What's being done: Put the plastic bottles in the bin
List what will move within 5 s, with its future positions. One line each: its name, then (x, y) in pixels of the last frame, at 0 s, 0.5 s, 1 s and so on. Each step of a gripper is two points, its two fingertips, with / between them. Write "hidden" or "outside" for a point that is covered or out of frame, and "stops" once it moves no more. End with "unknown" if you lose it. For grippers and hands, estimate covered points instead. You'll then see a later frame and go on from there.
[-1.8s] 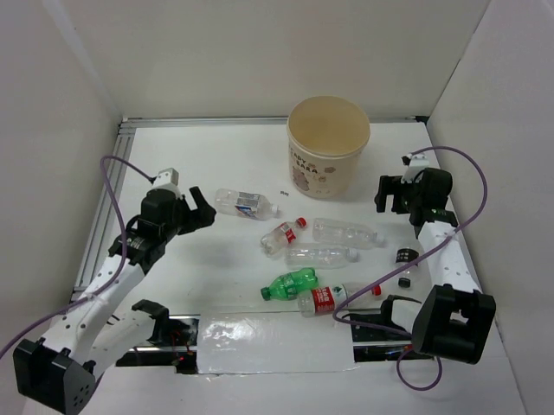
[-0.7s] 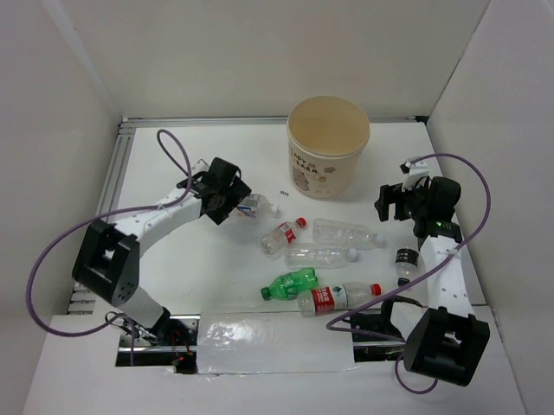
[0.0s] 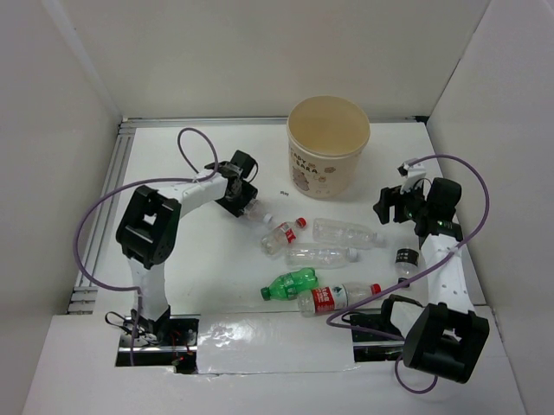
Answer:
clear bottle with blue and white label: (245, 204) (286, 123) (319, 133) hidden hidden hidden hidden hidden hidden hidden hidden
clear unlabelled bottle: (347, 233) (347, 233) (347, 233) (349, 233) (348, 224) (340, 172) (330, 116) (334, 138) stops
small red-label bottle: (283, 236) (283, 236) (283, 236) (284, 235) (284, 235) (285, 236) (285, 236) (289, 223) (311, 160) (338, 120) hidden
robot's left gripper: (242, 213)/(253, 200) (277, 130)/(295, 125) (303, 114)/(333, 113) (281, 136)/(312, 146) (244, 219)/(269, 234) (259, 218)/(280, 236) (263, 219)/(283, 238) (272, 226)/(283, 237) (285, 173)/(301, 187) (322, 115)/(340, 125) (307, 116)/(335, 130)
robot's right gripper: (375, 206)/(396, 199) (372, 211)/(385, 205) (361, 235)/(375, 212) (341, 248)/(344, 222) (343, 247)/(344, 231) (342, 185)/(348, 163) (316, 120)/(328, 90) (341, 132)/(356, 102) (359, 214)/(360, 211) (351, 240)/(359, 213) (335, 244)/(339, 215)

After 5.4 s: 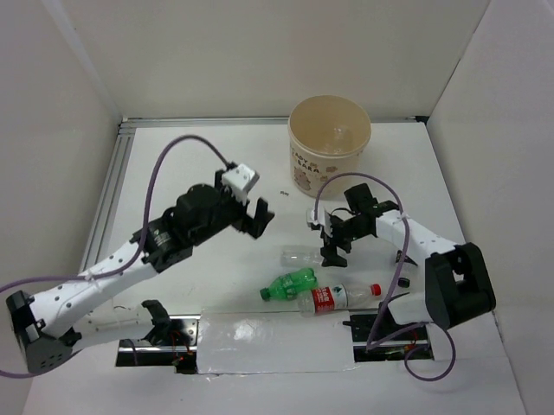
clear unlabelled bottle: (316, 259) (312, 243) (315, 147) (322, 126) (331, 147) (331, 147) hidden (331, 150) (331, 150) hidden (327, 150)
green bottle: (290, 284) (290, 284) (290, 284) (300, 269) (316, 231) (337, 115) (323, 128) (304, 135) stops
large red-label bottle: (338, 297) (338, 297) (338, 297) (338, 297) (338, 297) (338, 297) (338, 297) (337, 295) (333, 263) (322, 162) (313, 113)
robot's left gripper: (249, 194)/(275, 214) (261, 266)/(279, 289) (270, 271)/(287, 294) (271, 271)/(286, 290) (297, 246)/(306, 256) (317, 126)/(330, 134) (301, 125)/(329, 138) (241, 194)/(269, 209) (241, 244)/(267, 258) (250, 253)/(274, 268) (288, 245)/(311, 265)
robot's right gripper: (321, 265)/(320, 238) (318, 249)/(317, 235) (319, 144)/(325, 126) (326, 134)/(342, 111) (361, 209)/(374, 179) (358, 249)/(364, 225) (348, 265)/(350, 231) (332, 311)/(316, 283) (320, 287)/(316, 273) (305, 161)/(311, 143) (296, 102)/(311, 77)

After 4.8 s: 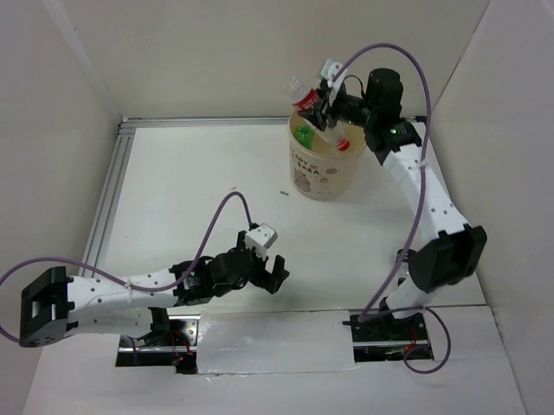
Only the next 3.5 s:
large red-label bottle: (315, 112) (314, 115) (329, 126) (341, 138) stops
small black-label bottle: (406, 263) (406, 263) (406, 263) (406, 263) (406, 263) (412, 165) (362, 80) (324, 118)
robot's left gripper: (265, 254)/(289, 272) (323, 235)/(345, 256) (339, 243)/(361, 262) (310, 245)/(332, 263) (303, 248)/(326, 266) (280, 240)/(303, 257) (267, 242)/(291, 257) (262, 240)/(287, 254)
robot's right gripper: (297, 111)/(306, 95) (338, 100)/(360, 83) (410, 194)/(431, 195) (393, 251)/(420, 254) (395, 264)/(409, 265) (411, 148)/(427, 144) (346, 72)/(359, 63) (328, 90)/(348, 79)

